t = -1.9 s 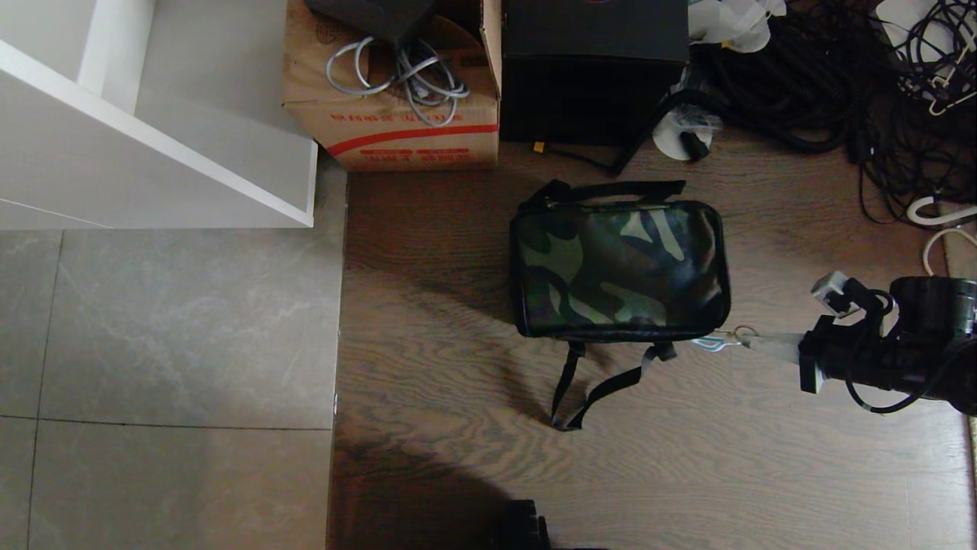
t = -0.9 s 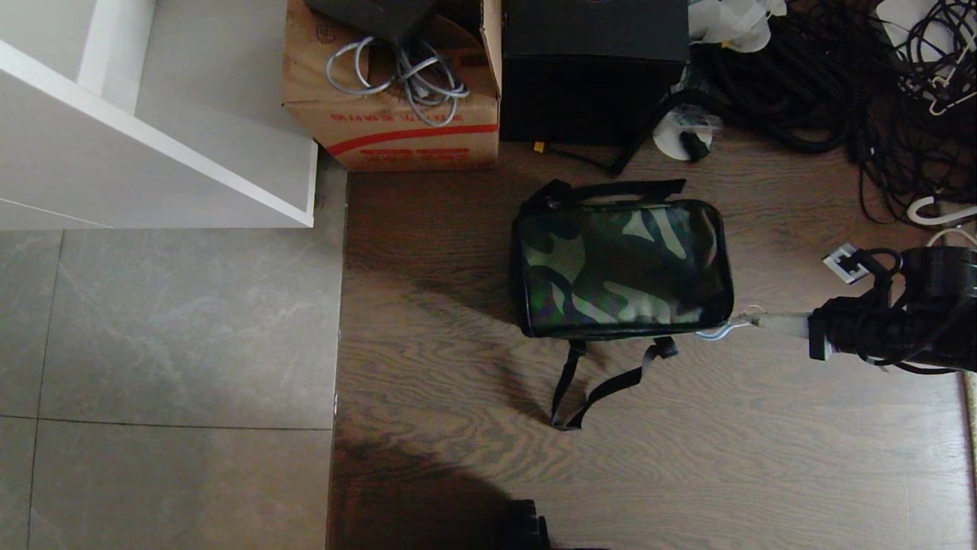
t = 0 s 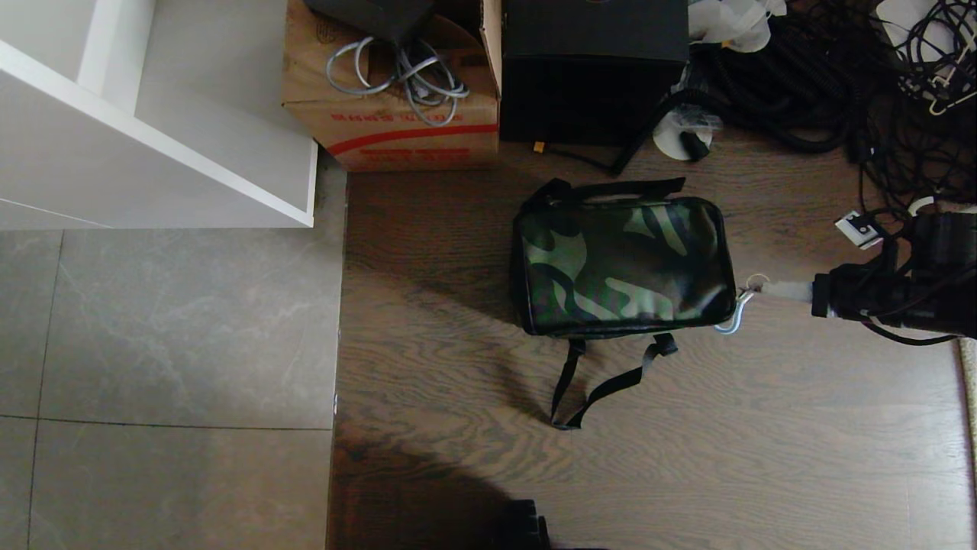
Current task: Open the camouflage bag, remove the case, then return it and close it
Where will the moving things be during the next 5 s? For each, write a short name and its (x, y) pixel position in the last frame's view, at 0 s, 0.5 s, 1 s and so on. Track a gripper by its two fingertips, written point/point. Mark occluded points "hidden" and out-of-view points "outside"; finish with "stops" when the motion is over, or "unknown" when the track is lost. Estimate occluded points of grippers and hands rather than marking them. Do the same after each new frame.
robot's right gripper: (758, 289)/(758, 289) (754, 277)/(754, 277) (737, 255)/(738, 256) (734, 250)/(734, 251) (739, 230)/(740, 231) (742, 214)/(742, 215) (735, 189)/(735, 190) (727, 178)/(728, 178) (739, 178)/(744, 193) (801, 198)/(795, 226) (869, 279)/(869, 280)

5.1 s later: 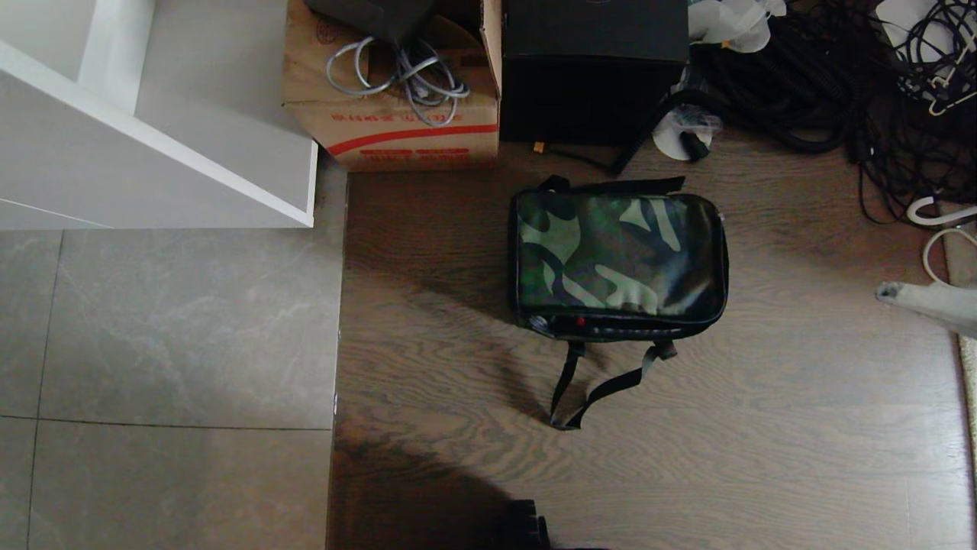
robot's right gripper: (878, 295)/(878, 296) (893, 451)/(894, 451) outside outside outside stops

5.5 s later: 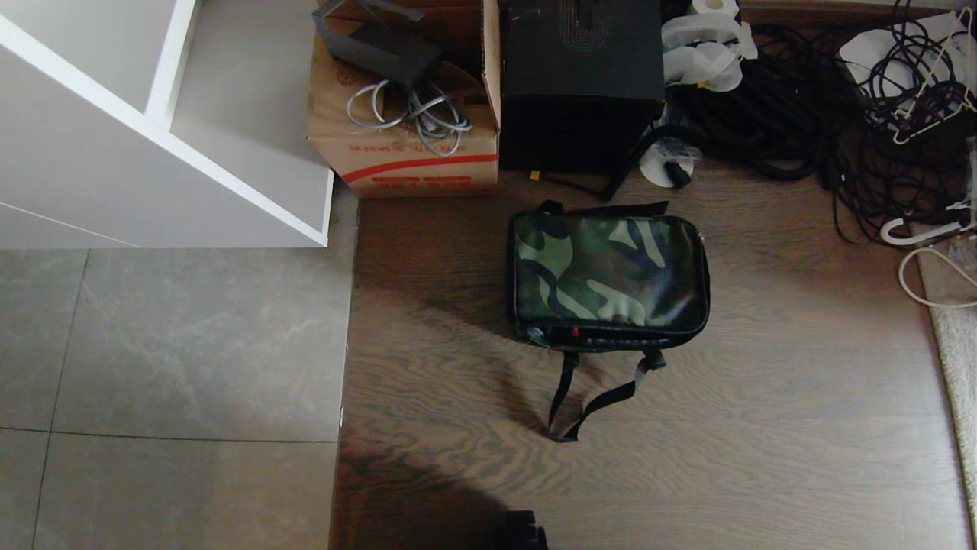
robot's right gripper: outside outside outside outside outside outside outside (817, 372)/(818, 372) (745, 354)/(746, 354) (707, 342)/(708, 342) (681, 361)/(706, 362)

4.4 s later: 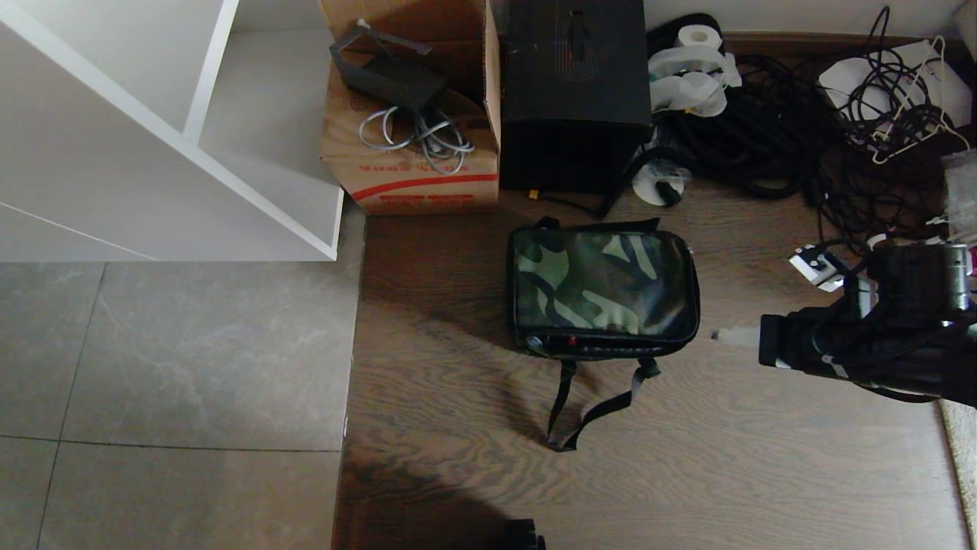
robot's right gripper: (713, 339)/(714, 339) (685, 356)/(706, 357) (666, 348)/(700, 354) (655, 335)/(692, 343) (648, 331)/(687, 341) (641, 326)/(679, 335) (642, 325)/(680, 334) (641, 307)/(677, 321) (653, 307)/(669, 314) (665, 299)/(667, 300) (671, 274)/(672, 274)

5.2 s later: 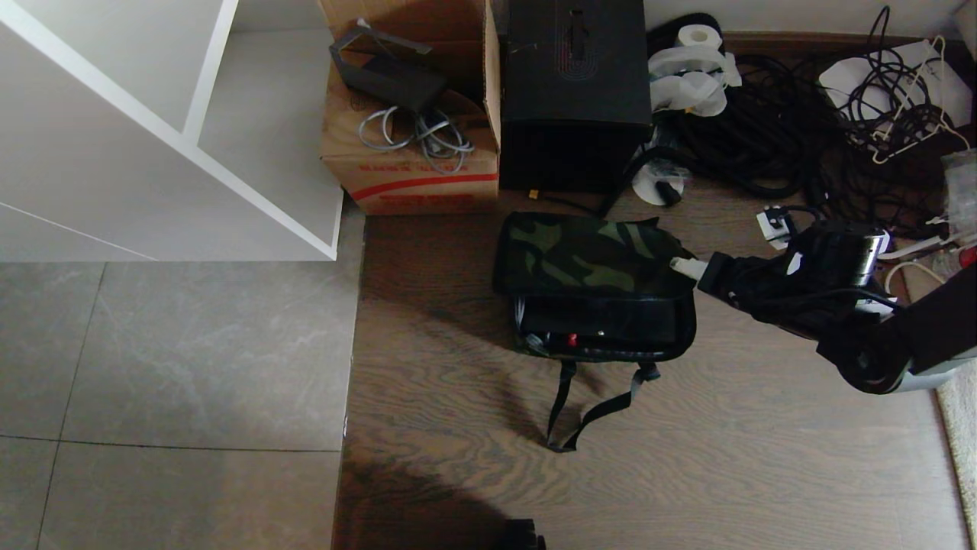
camouflage bag: (597, 287) (599, 287) (603, 273) (605, 252) (605, 242) stops
robot's right gripper: (672, 267)/(674, 268) (668, 245)/(684, 254) (674, 186)/(693, 213) (674, 161)/(691, 194) (663, 173)/(686, 196) (664, 177)/(688, 203) (689, 211)/(699, 228) (753, 332)/(753, 332) (873, 524)/(874, 523) outside outside

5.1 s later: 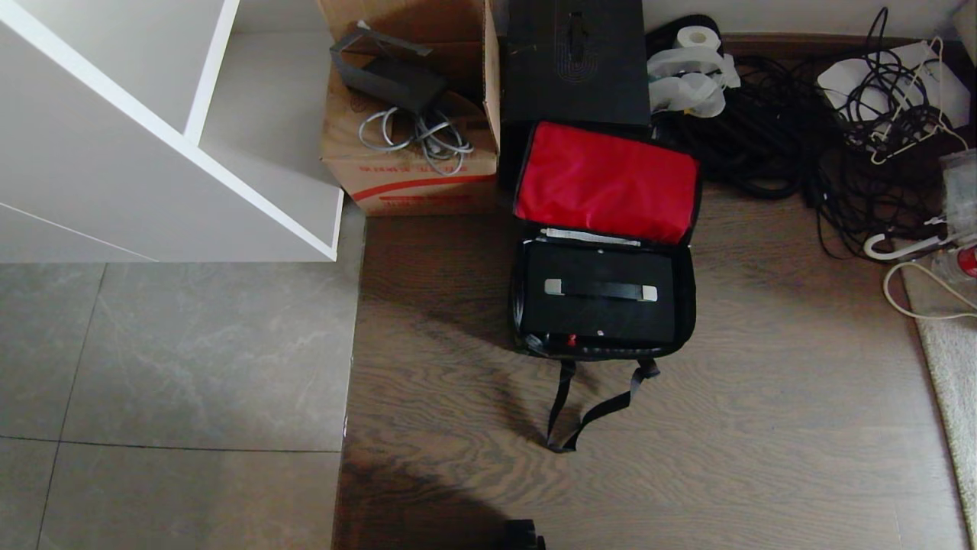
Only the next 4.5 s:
camouflage bag: (605, 241) (605, 241) (605, 241) (605, 241) (597, 247) (571, 249) (568, 249) (568, 251) (565, 263) (562, 281)

